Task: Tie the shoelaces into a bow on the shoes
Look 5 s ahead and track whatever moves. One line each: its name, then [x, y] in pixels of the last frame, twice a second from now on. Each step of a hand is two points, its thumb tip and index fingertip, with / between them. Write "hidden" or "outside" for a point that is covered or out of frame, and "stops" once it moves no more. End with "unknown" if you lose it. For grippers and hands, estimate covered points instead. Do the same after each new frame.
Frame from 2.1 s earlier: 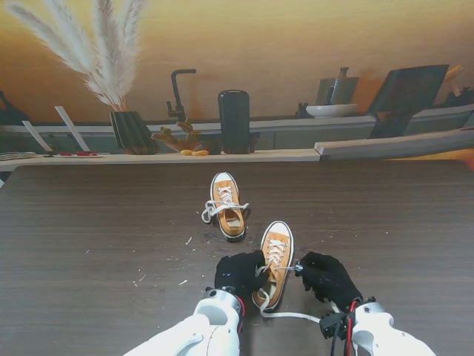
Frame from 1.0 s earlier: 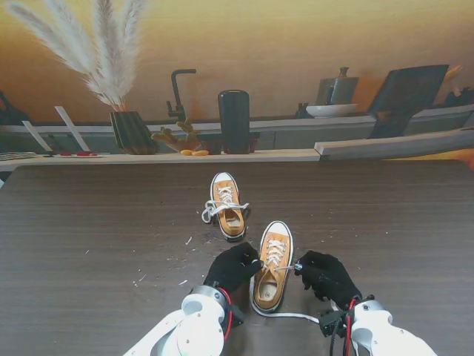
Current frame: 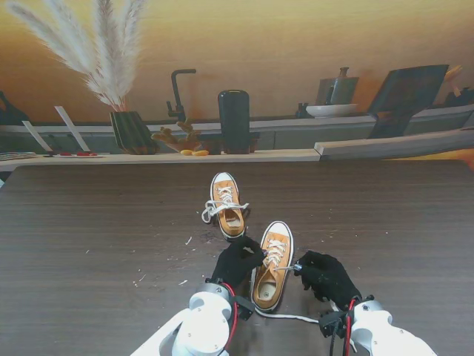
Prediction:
white shoelace: [279, 276] [279, 276] [279, 276] [279, 276] [275, 275] [269, 274] [264, 270] [264, 269] [270, 268] [276, 267] [278, 267]
left robot hand: [265, 254]/[260, 247] [266, 253]/[260, 246] [266, 251]/[260, 246] [267, 250]/[261, 245] [259, 243]/[253, 239] [247, 236]/[241, 230] [237, 234]/[236, 225] [246, 249]/[250, 230] [266, 264]/[271, 239] [284, 266]/[285, 247] [289, 260]/[287, 251]
right robot hand: [294, 267]/[299, 262] [295, 268]/[299, 262] [295, 268]/[300, 263] [295, 268]/[300, 263] [299, 267]/[304, 261] [304, 264]/[309, 259] [299, 266]/[303, 260] [294, 263]/[299, 255] [289, 260]/[293, 251] [287, 260]/[290, 250] [288, 264]/[291, 253]

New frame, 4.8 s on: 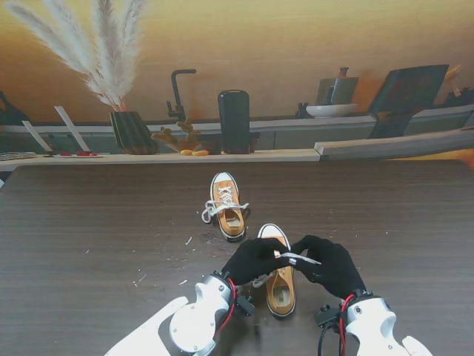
left robot hand: [289, 260]/[287, 251] [289, 260]/[287, 252] [288, 257]/[285, 248] [285, 252]/[281, 245] [283, 249]/[278, 244] [280, 251]/[276, 245] [279, 253]/[275, 247] [273, 254]/[273, 246] [261, 255]/[263, 246] [252, 255]/[253, 246] [245, 251]/[246, 241]
right robot hand: [290, 261]/[292, 249] [287, 268]/[289, 257] [285, 287]/[283, 280] [288, 290]/[285, 282] [300, 279]/[295, 265] [301, 269]/[292, 243] [292, 266]/[283, 228] [285, 264]/[279, 220] [285, 263]/[283, 224] [283, 259]/[288, 224] [282, 250]/[287, 225]

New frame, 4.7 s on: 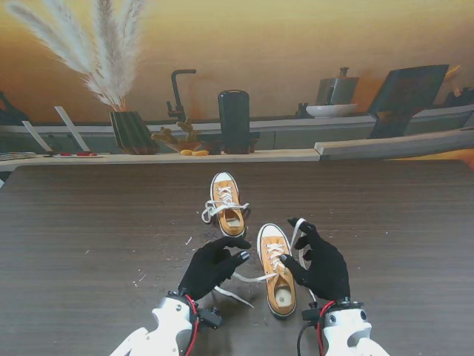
white shoelace: [273, 267] [267, 268] [262, 266] [259, 254] [259, 244] [264, 238] [267, 235] [270, 234] [272, 239] [274, 247] [274, 248]
left robot hand: [248, 255]/[250, 245] [242, 248]/[244, 238] [236, 236]/[239, 227] [237, 210]/[239, 201] [247, 187]/[251, 178] [265, 177]/[272, 167] [289, 168]/[296, 158] [307, 171]/[313, 160] [313, 174]/[320, 155] [299, 182]/[307, 155] [268, 213]/[277, 185]
right robot hand: [281, 257]/[289, 220] [283, 246]/[285, 228] [281, 236]/[279, 232] [270, 232]/[268, 228] [263, 234]/[255, 225] [254, 240]/[250, 225] [247, 247]/[250, 232] [244, 250]/[251, 235] [246, 251]/[253, 236] [249, 249]/[256, 236] [252, 245]/[258, 234]

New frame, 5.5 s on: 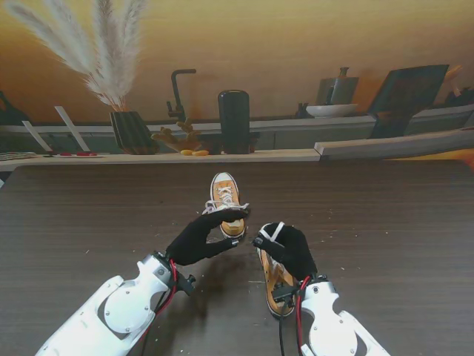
white shoelace: [274, 248] [274, 248] [274, 248] [271, 247] [268, 246] [264, 244] [265, 251] [268, 258] [271, 262] [272, 263] [271, 265]
left robot hand: [238, 242]/[247, 214] [259, 249]/[269, 225] [266, 246]/[271, 228] [256, 231]/[256, 222] [245, 230]/[247, 221] [235, 229]/[238, 220] [237, 255]/[237, 245] [249, 279]/[250, 268] [261, 295]/[263, 282] [268, 311]/[270, 291] [265, 327]/[269, 302]
right robot hand: [254, 241]/[261, 231] [256, 240]/[261, 232] [256, 240]/[261, 232] [258, 240]/[256, 235] [260, 234]/[254, 235] [262, 228]/[253, 236] [263, 225]/[255, 235] [264, 222]/[257, 233] stops

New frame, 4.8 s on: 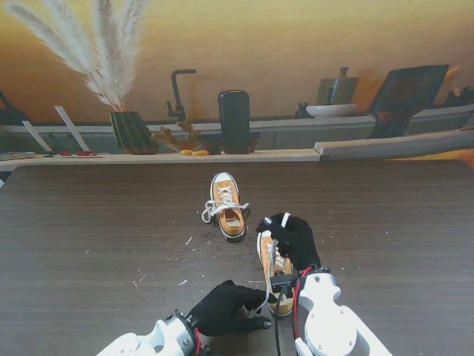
left robot hand: [270, 324]/[276, 300] [255, 339]/[261, 314] [235, 348]/[243, 322] [212, 296]/[214, 275] [237, 254]/[229, 236] [255, 255]/[244, 241] [262, 263]/[252, 250] [260, 269]/[250, 254] [258, 262]/[247, 248] [264, 256]/[251, 244] [267, 265]/[255, 251]
right robot hand: [265, 220]/[257, 230] [266, 219]/[258, 230] [266, 219]/[259, 230] [264, 221]/[256, 231] [258, 224]/[251, 234] [257, 226]/[250, 235] [256, 228]/[250, 237] [256, 229]/[249, 238] stops

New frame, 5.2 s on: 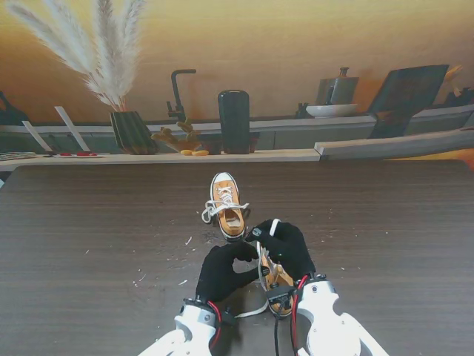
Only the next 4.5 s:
white shoelace: [267, 268] [269, 268] [269, 268] [267, 267] [264, 266] [264, 267] [263, 266] [262, 263] stops
left robot hand: [269, 271]/[258, 256] [276, 281]/[266, 264] [280, 277]/[271, 265] [273, 272]/[266, 261] [263, 266]/[258, 257] [265, 274]/[255, 265] [260, 275]/[251, 265] [251, 267]/[243, 258] [248, 261]/[243, 253] [250, 261]/[247, 255]
right robot hand: [253, 231]/[247, 240] [253, 231]/[246, 240] [253, 232]/[247, 240] [256, 230]/[248, 240] [260, 228]/[250, 239] [259, 229]/[250, 239] [266, 225]/[255, 236] [272, 221]/[258, 233] [271, 223]/[256, 235] [266, 227]/[252, 238]

